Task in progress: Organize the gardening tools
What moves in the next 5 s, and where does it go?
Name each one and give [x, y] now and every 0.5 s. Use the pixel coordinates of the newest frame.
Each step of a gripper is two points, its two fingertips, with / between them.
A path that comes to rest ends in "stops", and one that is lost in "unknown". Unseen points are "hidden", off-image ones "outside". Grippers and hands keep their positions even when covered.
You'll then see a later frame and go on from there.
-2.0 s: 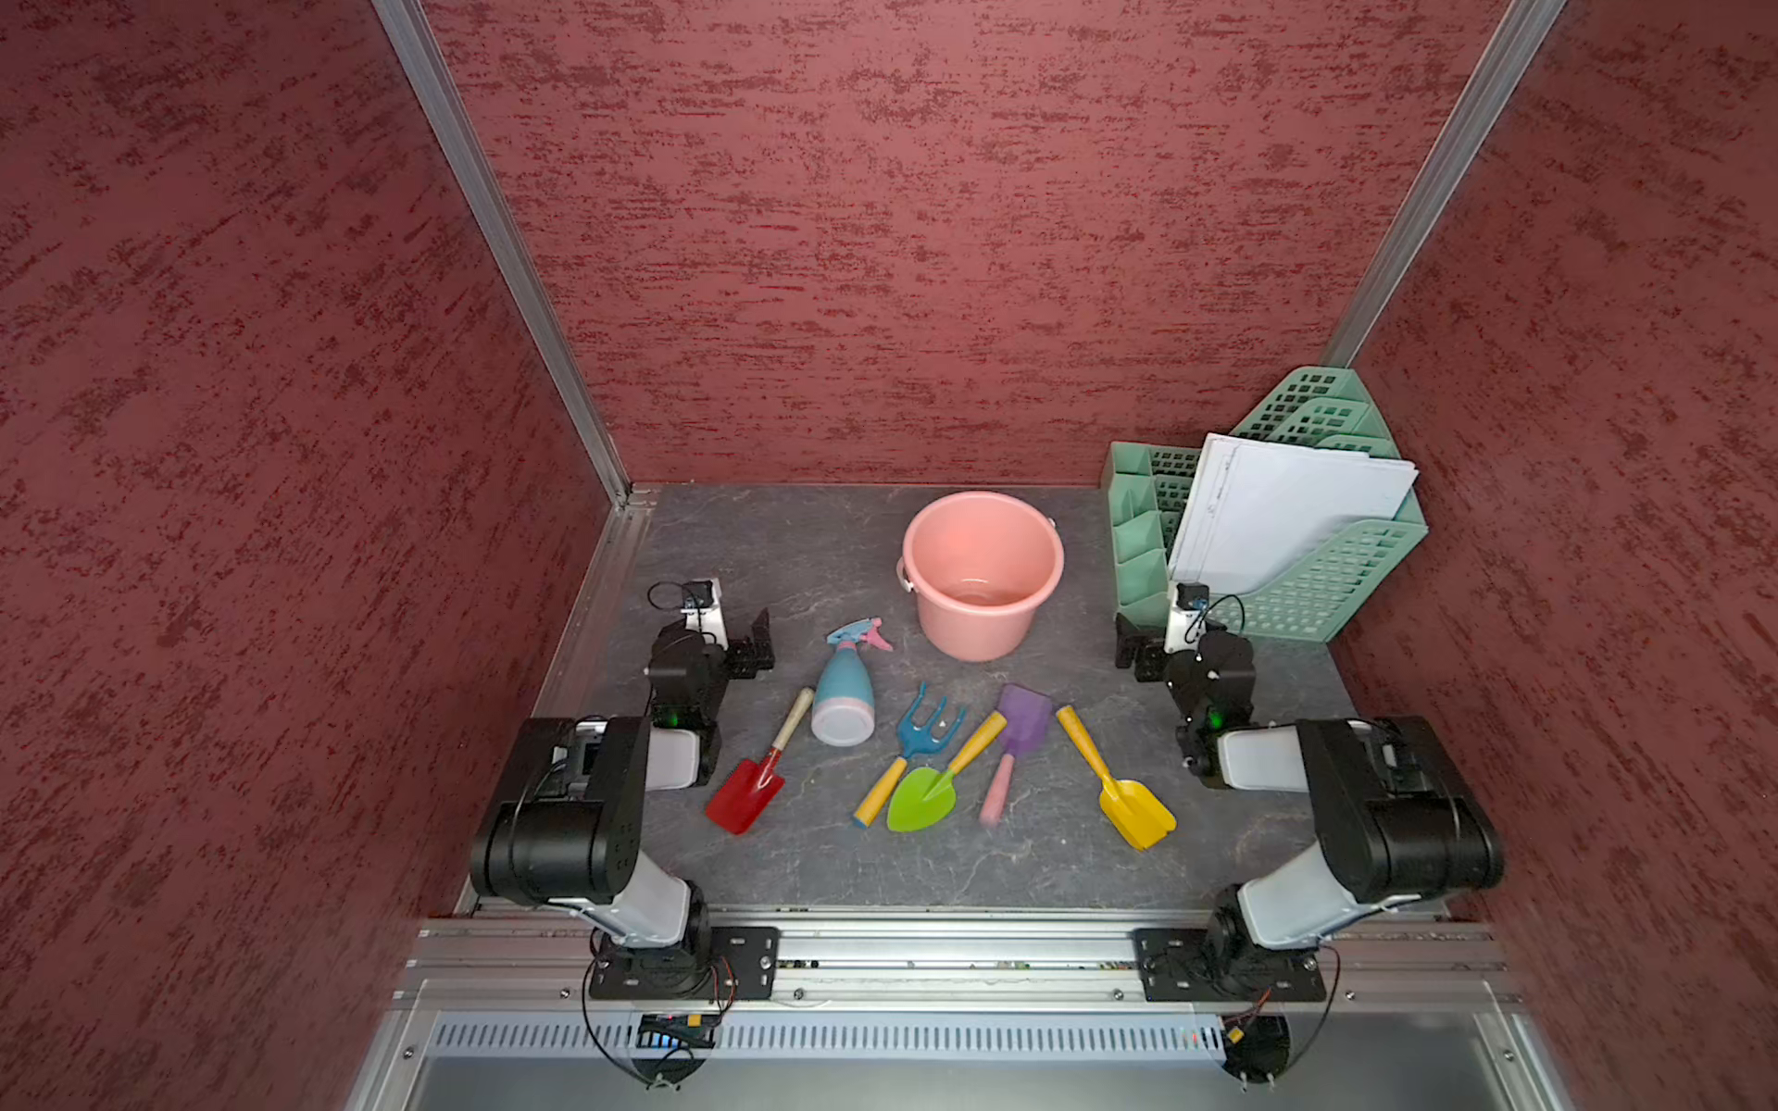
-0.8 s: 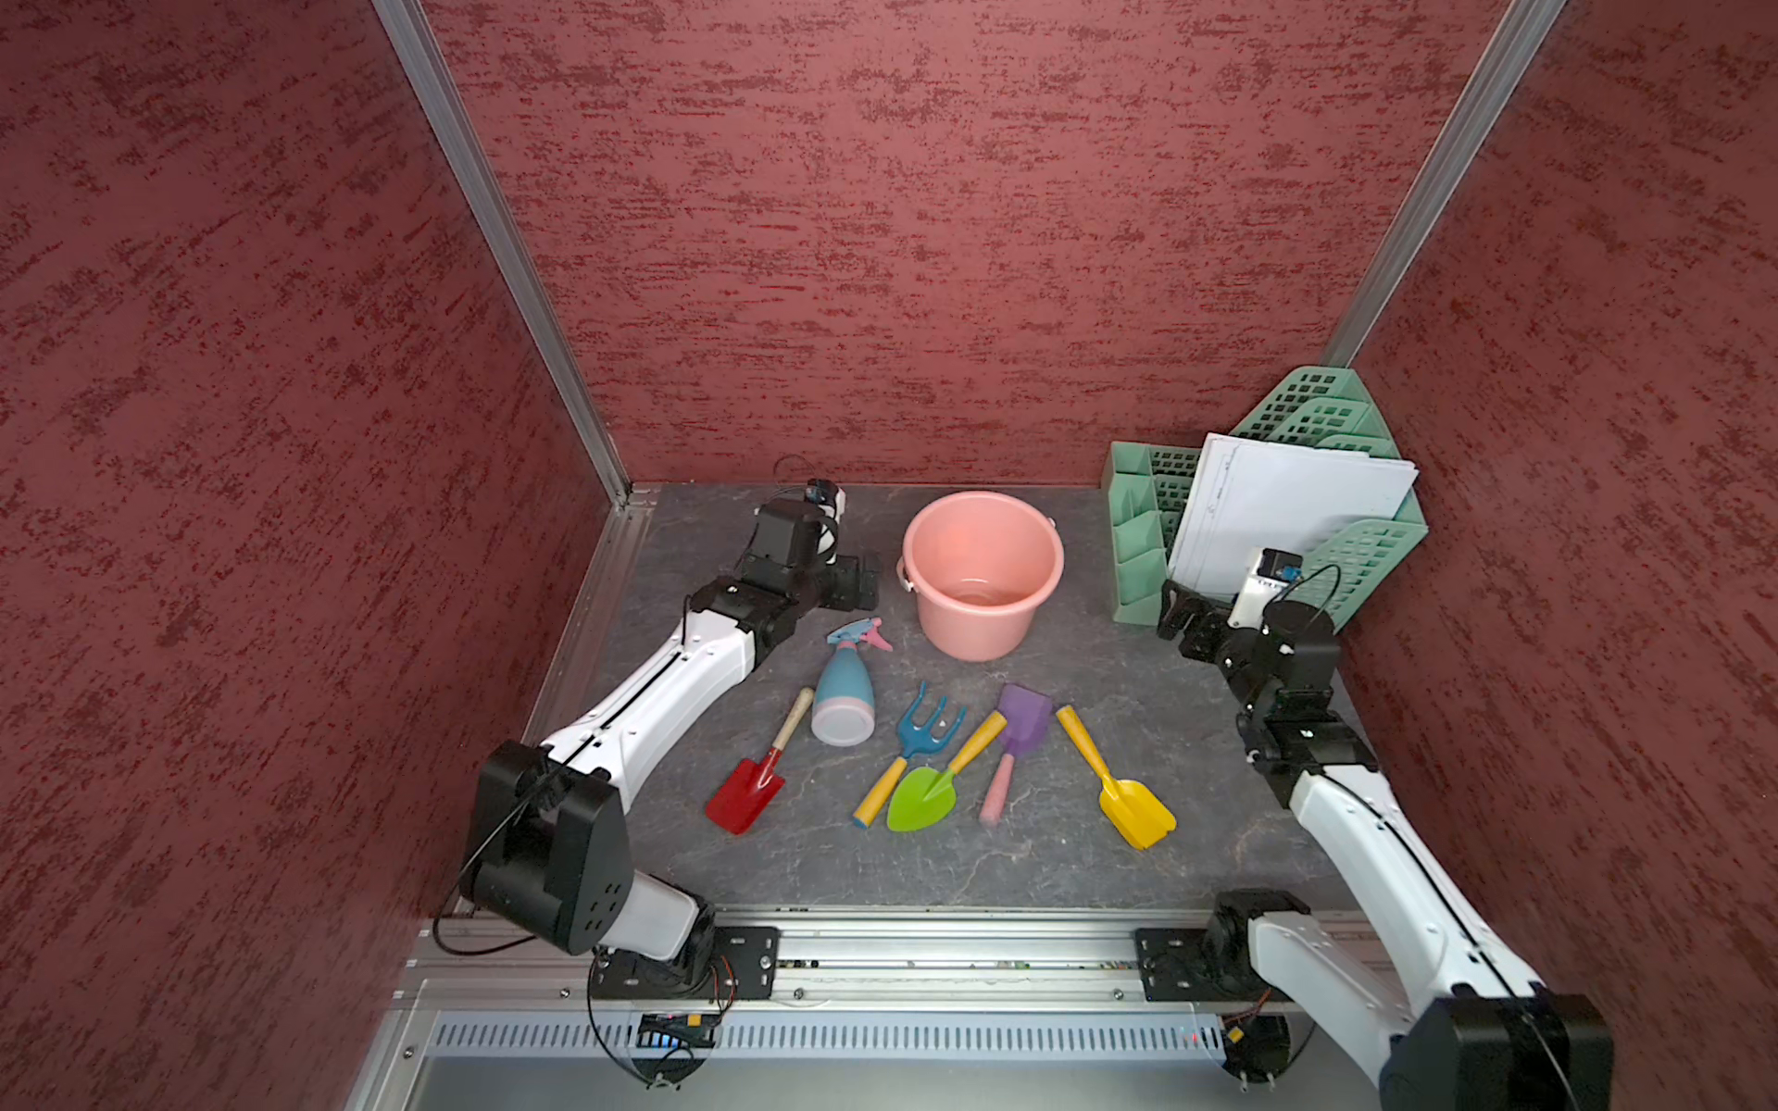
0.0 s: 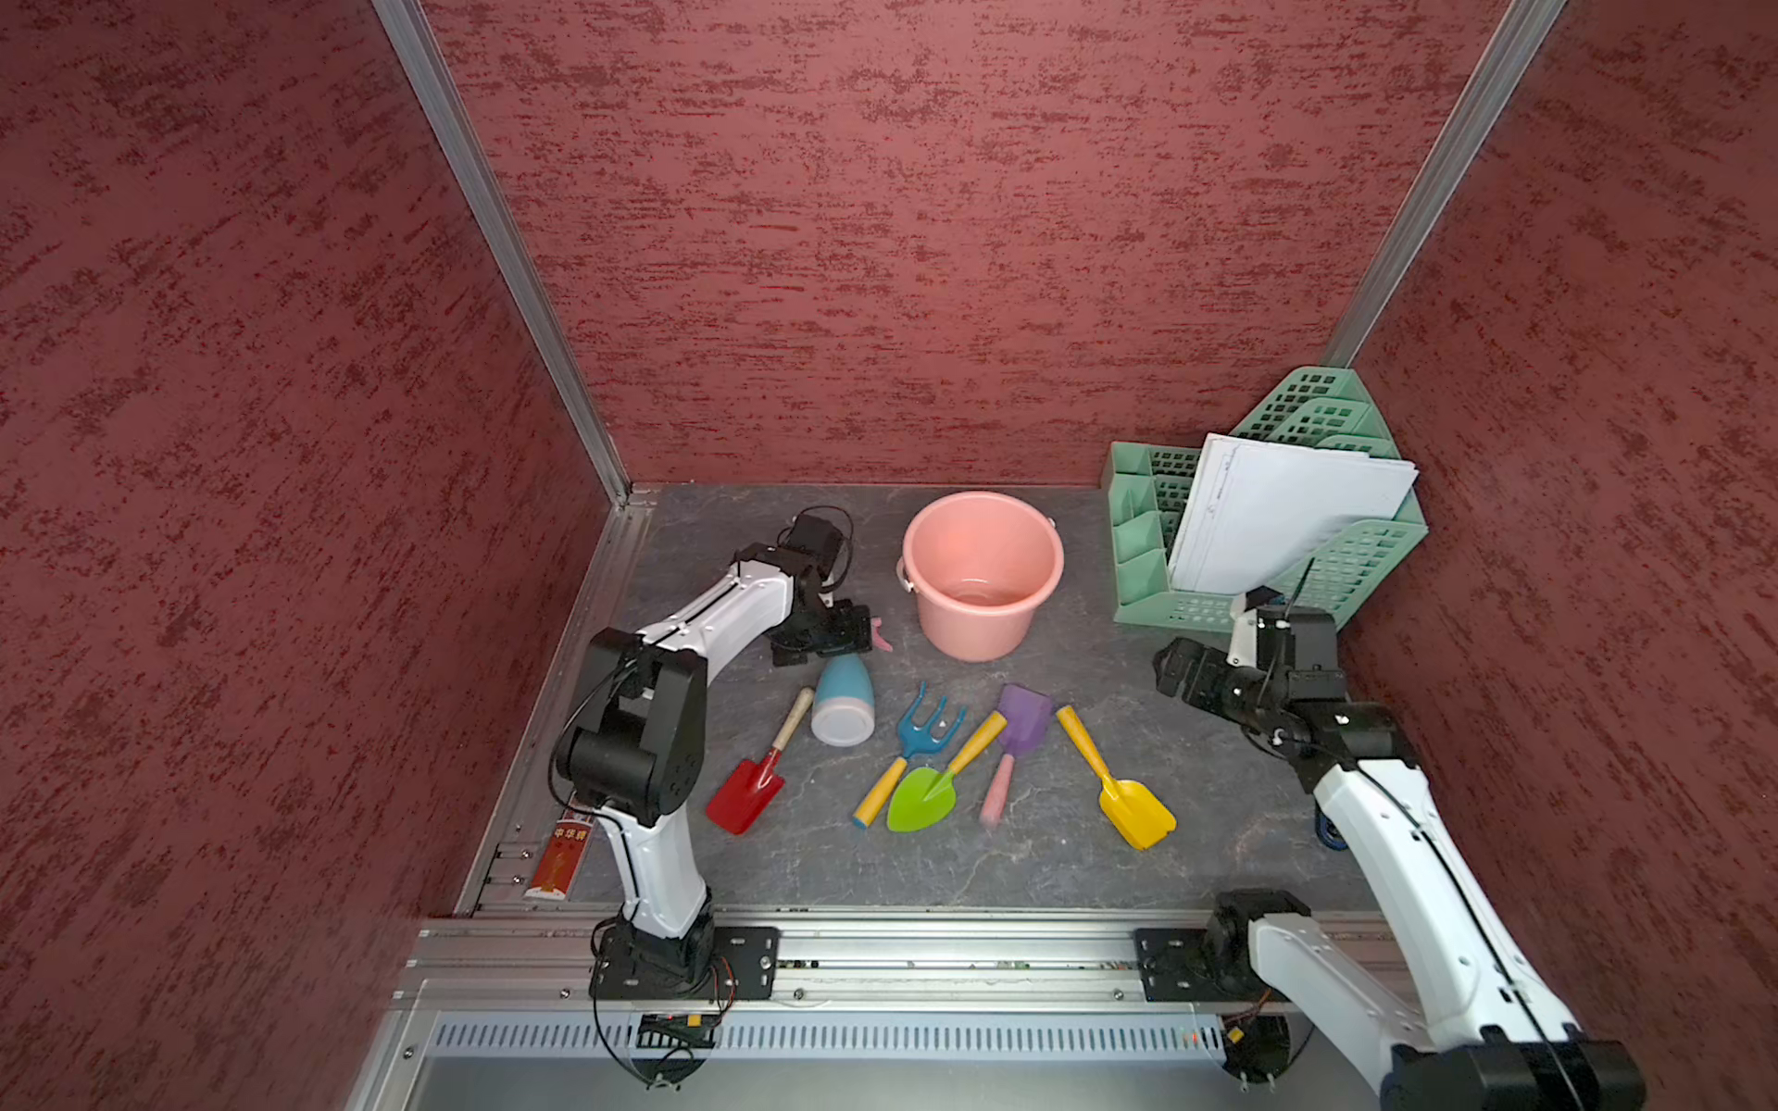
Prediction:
blue spray bottle: [847, 686] [847, 686] [846, 688] [842, 694] [840, 684] [831, 605] [811, 550] [817, 522] [821, 533] [822, 548] [822, 558]
robot's left gripper: [807, 659]/[866, 649] [817, 653]/[866, 645] [823, 666]/[864, 660] [837, 660]/[856, 657] [833, 653]/[852, 650] [818, 569]/[839, 567] [791, 515]/[811, 514] [798, 489]/[818, 490] [805, 505]/[825, 505] [804, 517]/[830, 517] [786, 529]/[846, 530]

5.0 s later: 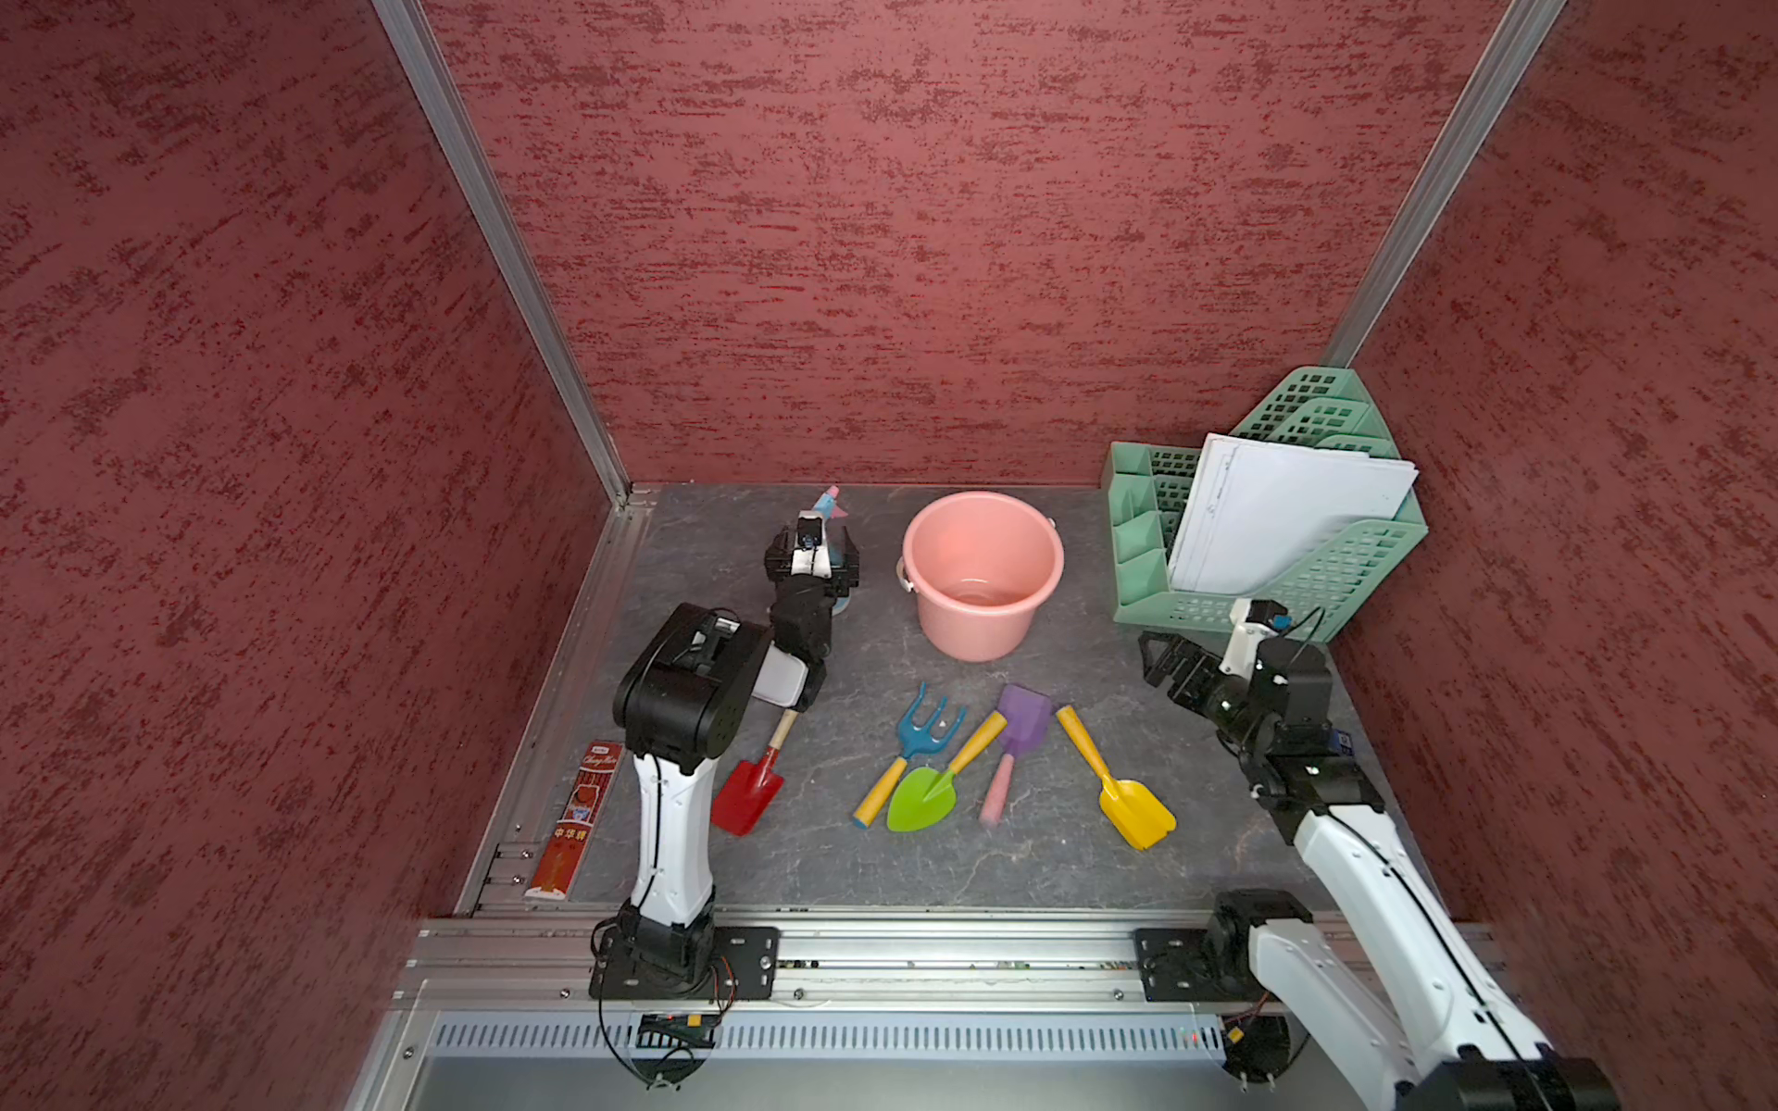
yellow plastic shovel: [1120, 786] [1120, 786] [1120, 786] [1120, 786] [1120, 786] [1120, 786] [1105, 785] [1109, 750] [1092, 683] [1078, 650] [1064, 647]
robot's left gripper: [788, 528]/[844, 529] [793, 540]/[861, 544] [795, 605]/[868, 613] [812, 660]/[883, 673] [813, 670]/[883, 681] [809, 676]/[879, 687] [807, 677]/[877, 687] [881, 668]/[949, 695] [1009, 700]/[1071, 740] [1024, 661]/[1077, 686] [1030, 660]/[1041, 664]
robot's right gripper: [1142, 635]/[1194, 662] [1147, 644]/[1203, 675] [1128, 694]/[1194, 720] [1082, 739]/[1143, 741] [1059, 735]/[1108, 727] [1057, 733]/[1091, 727] [1071, 734]/[1089, 731] [1114, 653]/[1134, 660] [1152, 622]/[1165, 640] [1150, 602]/[1159, 622] [1141, 595]/[1148, 616]

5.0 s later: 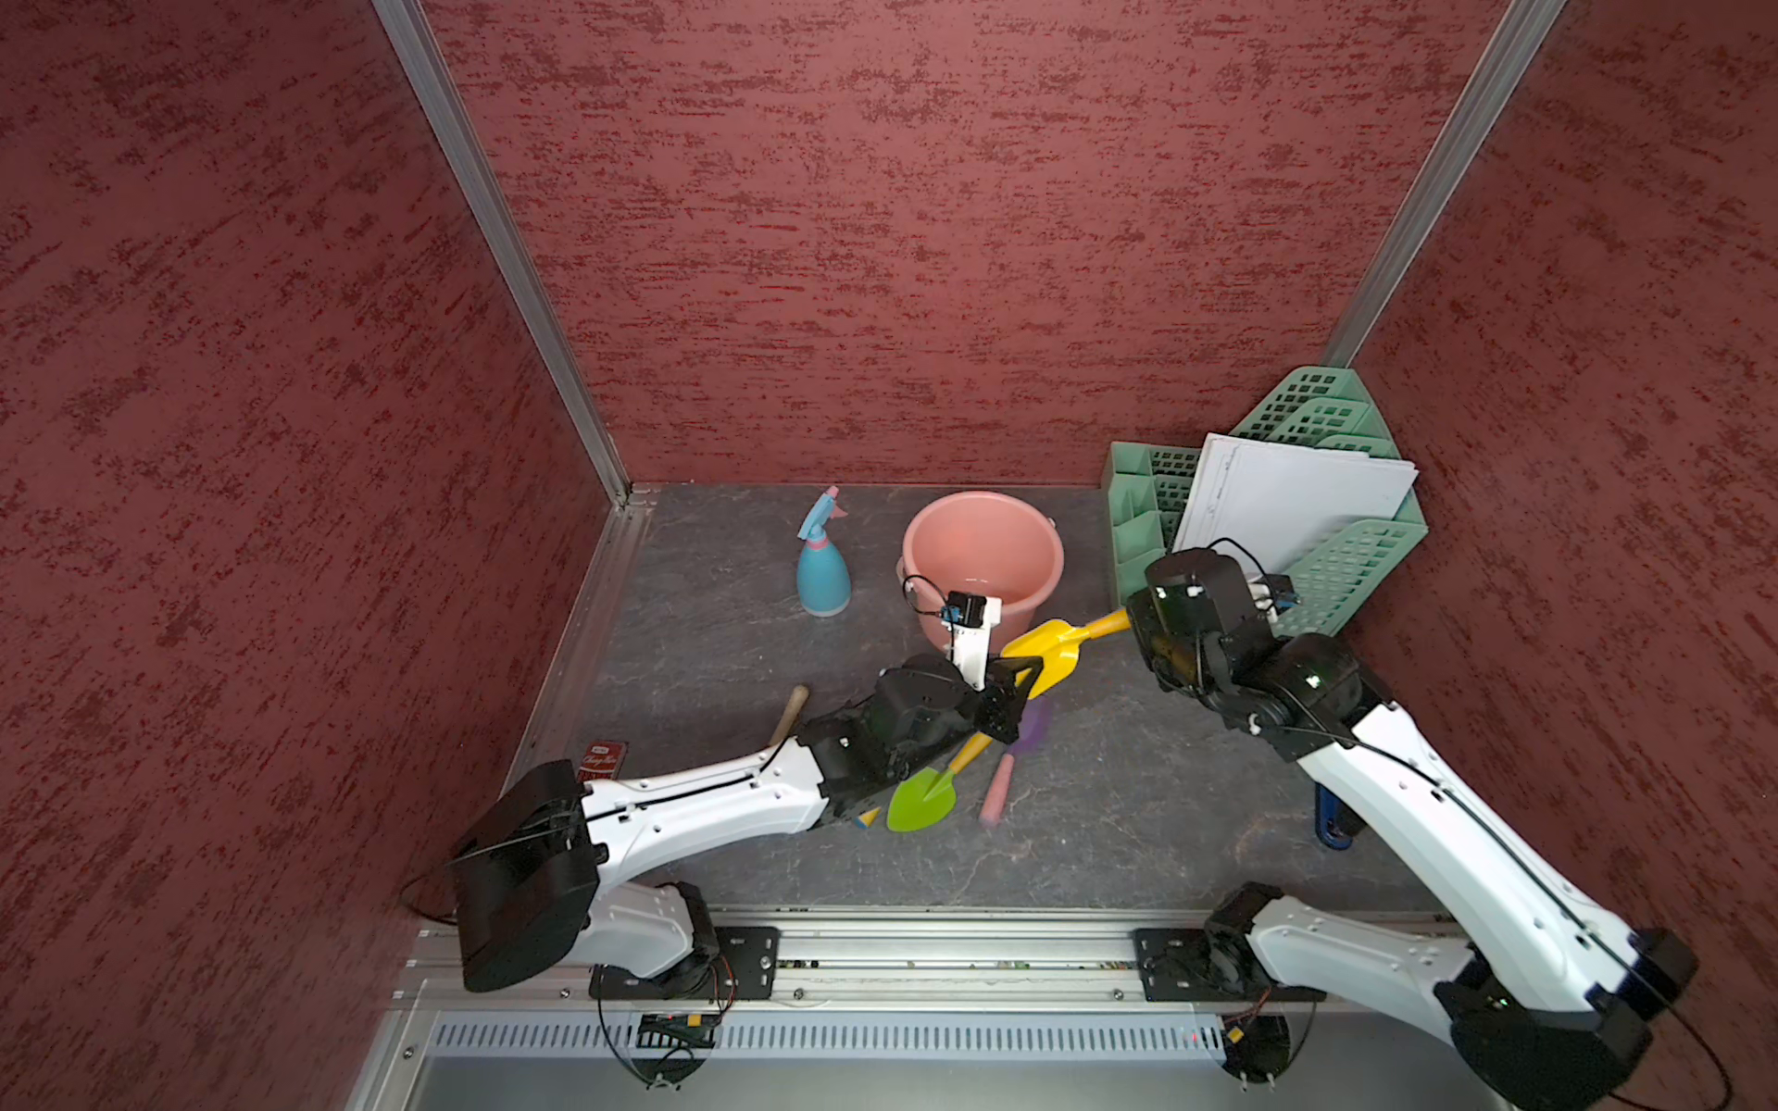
yellow plastic shovel: [1064, 647] [1020, 630] [982, 641] [992, 672] [991, 669] [988, 667] [982, 632] [974, 517] [966, 492] [968, 523] [963, 566]
robot's left gripper: [1030, 660]/[1041, 664] [982, 654]/[984, 654] [934, 648]/[936, 649] [948, 671]/[949, 672] [956, 670]/[958, 671] [956, 667]/[957, 668] [868, 622]/[932, 663] [796, 641]/[867, 658] [787, 642]/[858, 655] [772, 659]/[845, 669] [764, 692]/[832, 702]
robot's right gripper: [1141, 595]/[1148, 616] [1114, 587]/[1167, 644] [1059, 643]/[1131, 612] [1025, 703]/[1060, 627] [1004, 693]/[1026, 637] [1006, 688]/[1013, 669] [988, 660]/[998, 644] [959, 522]/[974, 517] [963, 507]/[976, 505] [948, 516]/[989, 512] [964, 506]/[1021, 502]

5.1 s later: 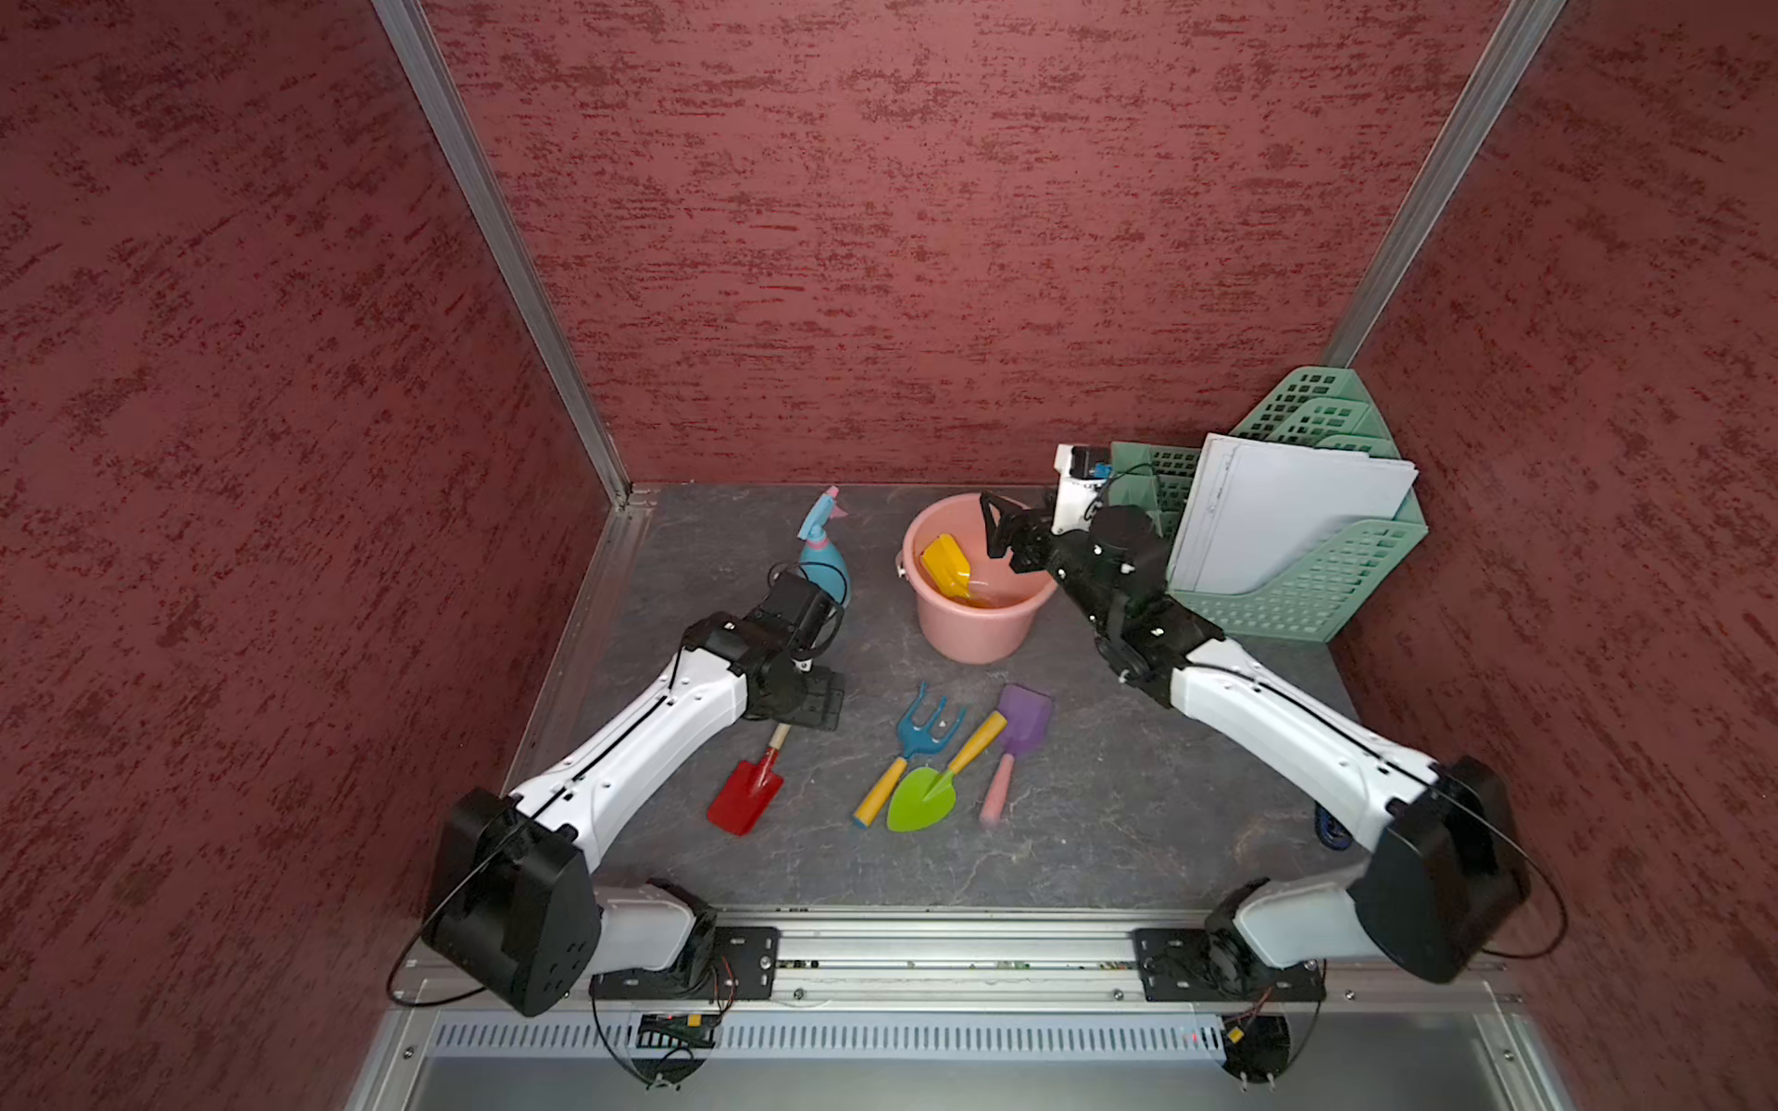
red shovel with wooden handle: [758, 769] [758, 769] [758, 769] [775, 758] [820, 716] [864, 673] [902, 638] [904, 637] [913, 637] [960, 638] [989, 670]
robot's left gripper: [767, 700]/[830, 710] [772, 705]/[824, 718] [781, 707]/[810, 714] [780, 689]/[795, 690] [800, 618]/[812, 608] [832, 598]/[839, 585] [832, 600]/[837, 586] [835, 600]/[839, 586] [834, 607]/[844, 578] [812, 583]/[887, 581] [889, 631]/[941, 706]
robot's right gripper: [986, 494]/[1046, 491] [1081, 537]/[1144, 536] [1087, 575]/[1148, 574] [1064, 605]/[1119, 599] [950, 720]/[989, 690] [916, 703]/[957, 666] [922, 687]/[958, 659] [924, 669]/[943, 654] [936, 659]/[940, 656] [998, 644]/[1003, 641] [1022, 677]/[1026, 673]

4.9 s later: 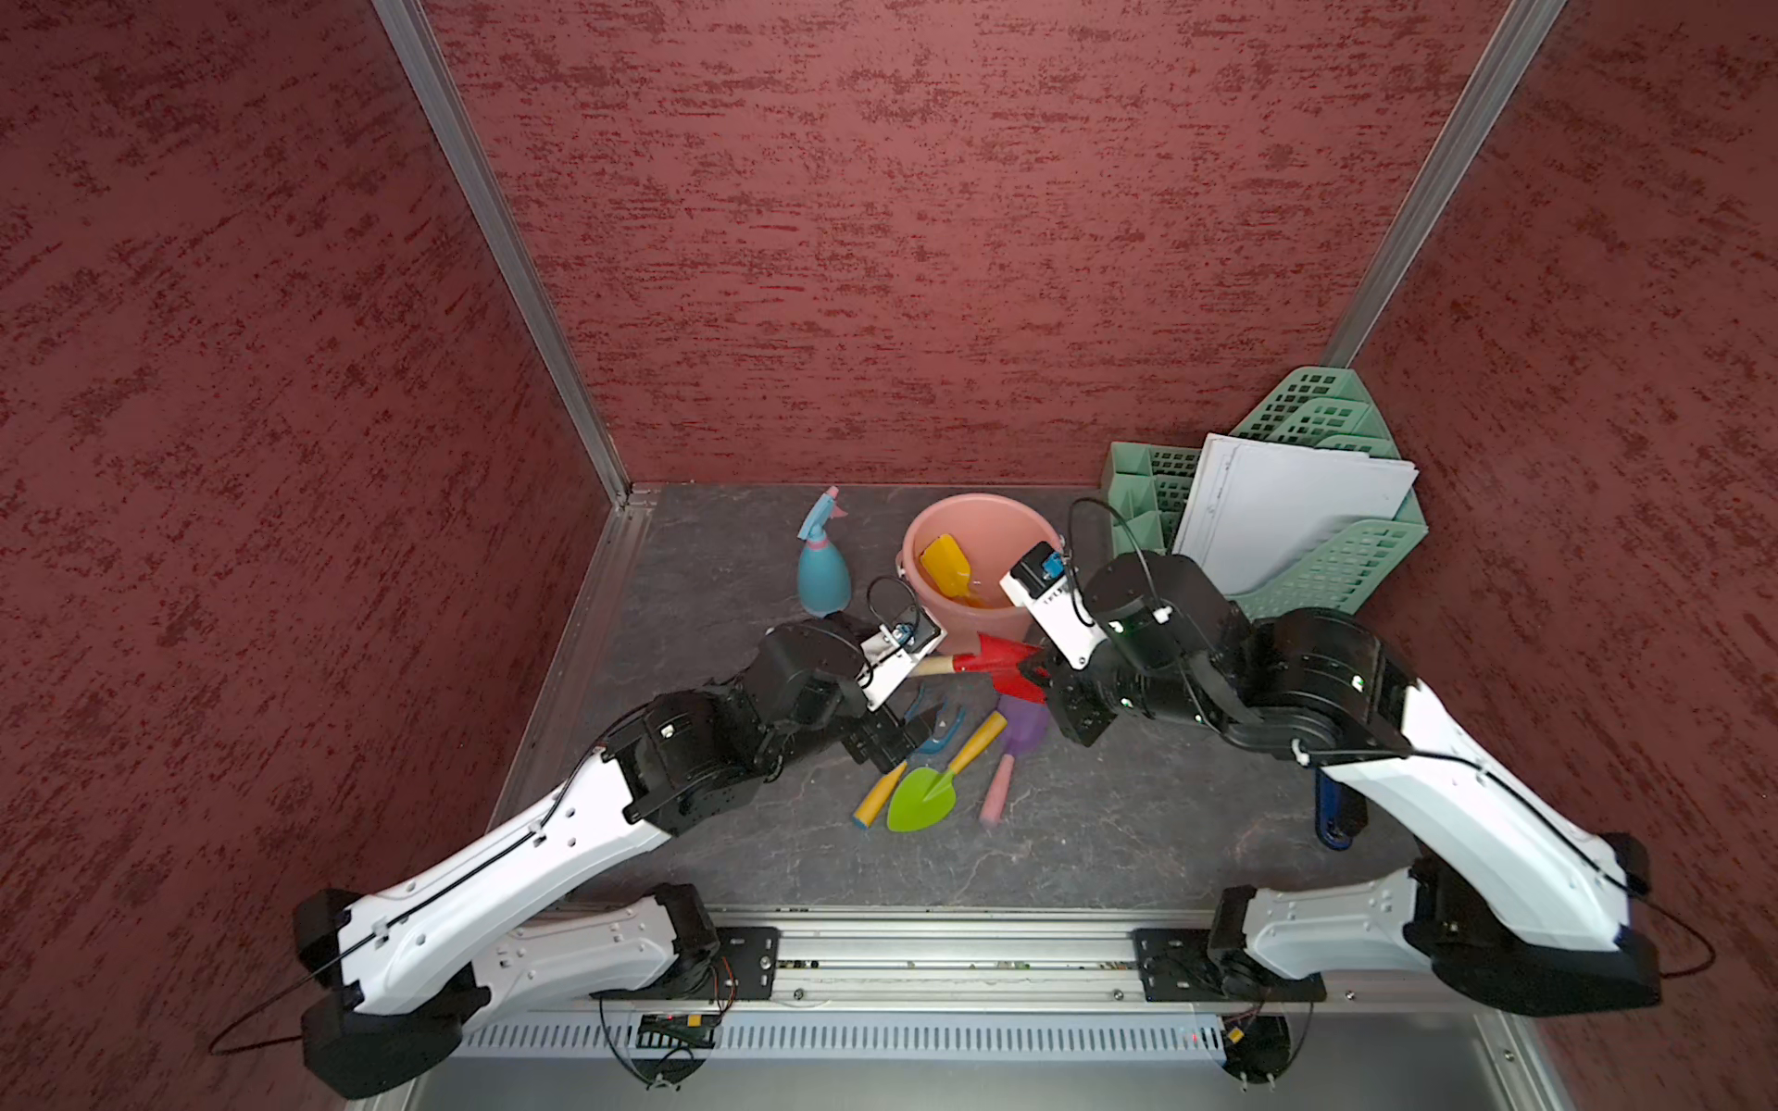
red shovel with wooden handle: [989, 667] [991, 682] [990, 688] [996, 614] [1010, 495] [1000, 499] [1001, 550] [1003, 580] stops
robot's left gripper: [880, 632]/[936, 704] [929, 654]/[958, 713] [959, 686]/[965, 700] [916, 630]/[926, 640] [1002, 507]/[1012, 514] [994, 506]/[1004, 512] [958, 515]/[1016, 540] [944, 559]/[1010, 601] [872, 700]/[923, 729] [864, 757]/[905, 779] [877, 747]/[911, 764]
robot's right gripper: [1024, 666]/[1028, 662] [1024, 696]/[1028, 692] [1007, 709]/[1040, 671] [1066, 687]/[1140, 642] [1039, 679]/[1114, 651] [1042, 669]/[1117, 649] [1035, 676]/[1108, 661] [1037, 707]/[1107, 698] [1049, 716]/[1118, 709] stops

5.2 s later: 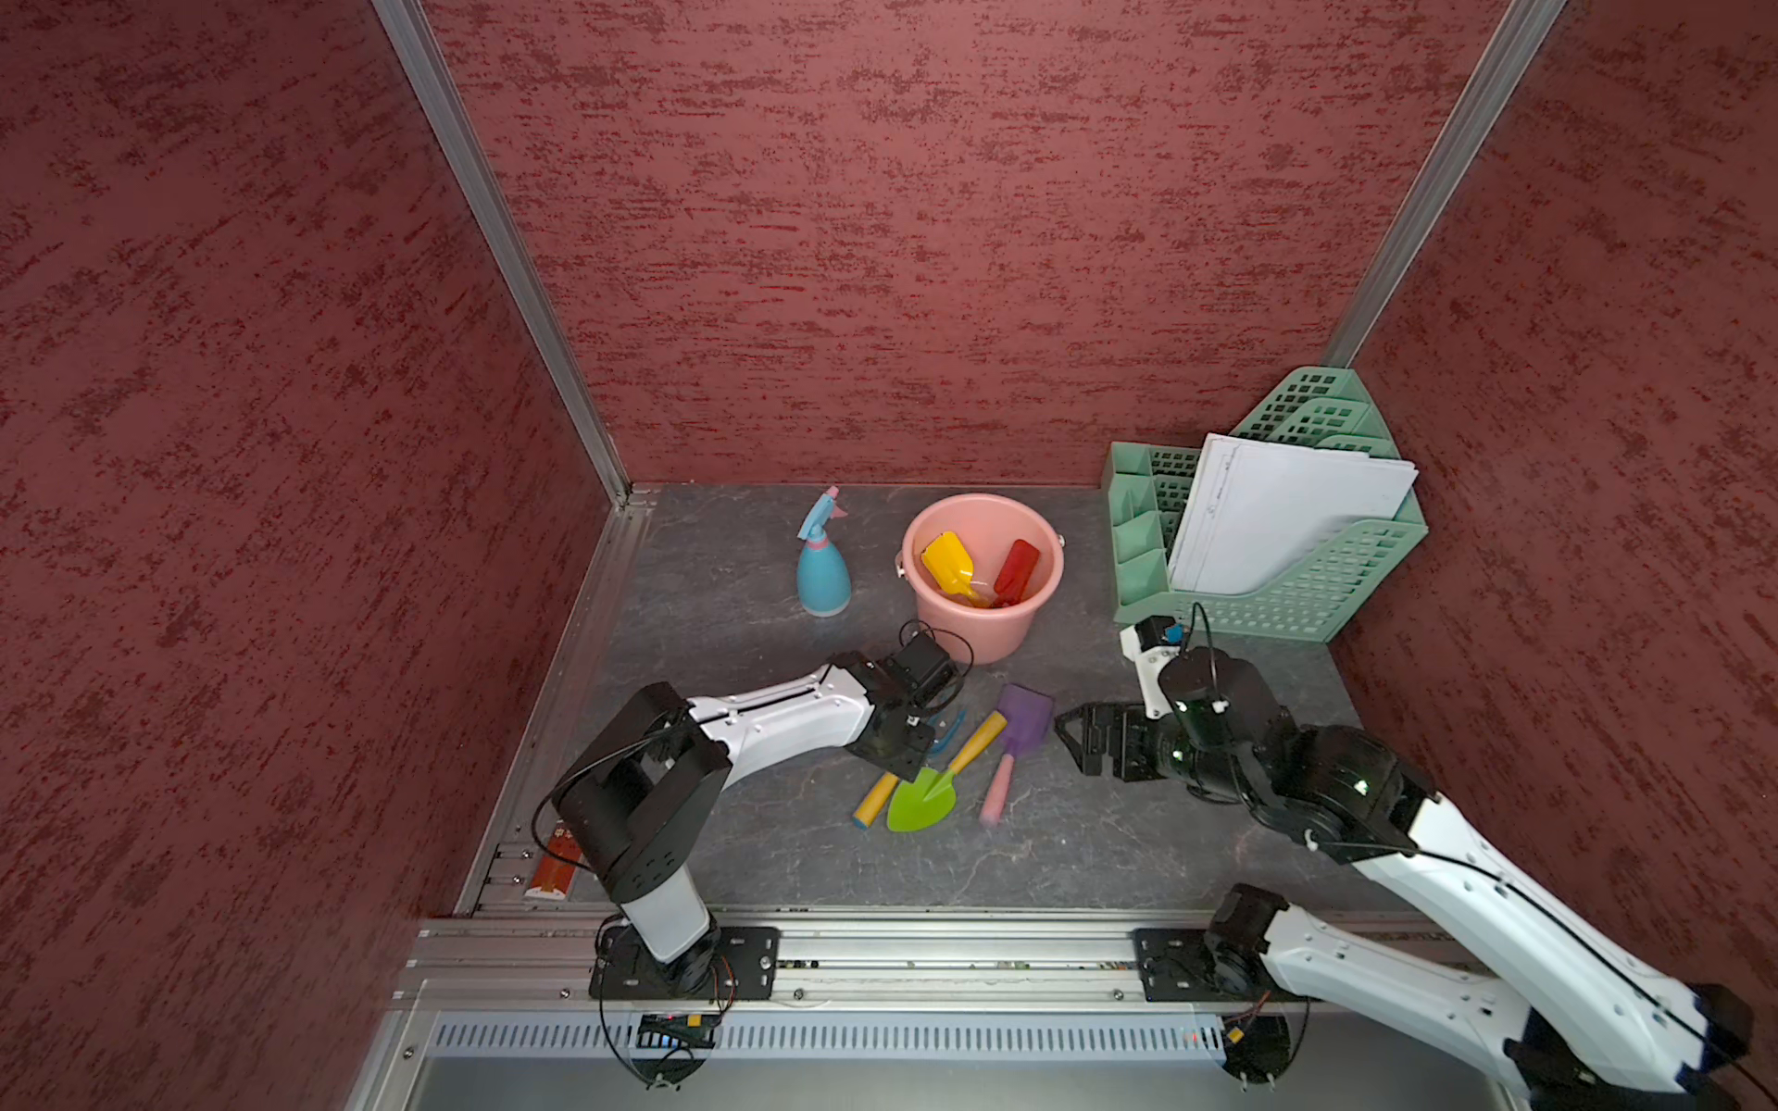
blue hand rake with yellow handle: [911, 753] [903, 750] [891, 747] [882, 737] [921, 623] [985, 492] [982, 514] [982, 561] stops
robot's left gripper: [880, 747]/[913, 764] [872, 746]/[902, 760] [882, 751]/[893, 755] [868, 749]/[880, 754] [900, 632]/[914, 639] [989, 480]/[1002, 486] [973, 501]/[984, 506] [943, 514]/[1006, 540] [941, 617]/[1001, 661] [933, 715]/[974, 753] [948, 729]/[983, 762]
robot's right gripper: [1057, 724]/[1126, 720] [1057, 724]/[1126, 720] [1057, 724]/[1126, 720] [1057, 724]/[1126, 720] [1055, 719]/[1123, 716] [1045, 717]/[1112, 714] [1025, 698]/[1092, 697] [1028, 694]/[1095, 695] [1059, 703]/[1124, 707] [1070, 708]/[1135, 714] [1087, 714]/[1153, 721]

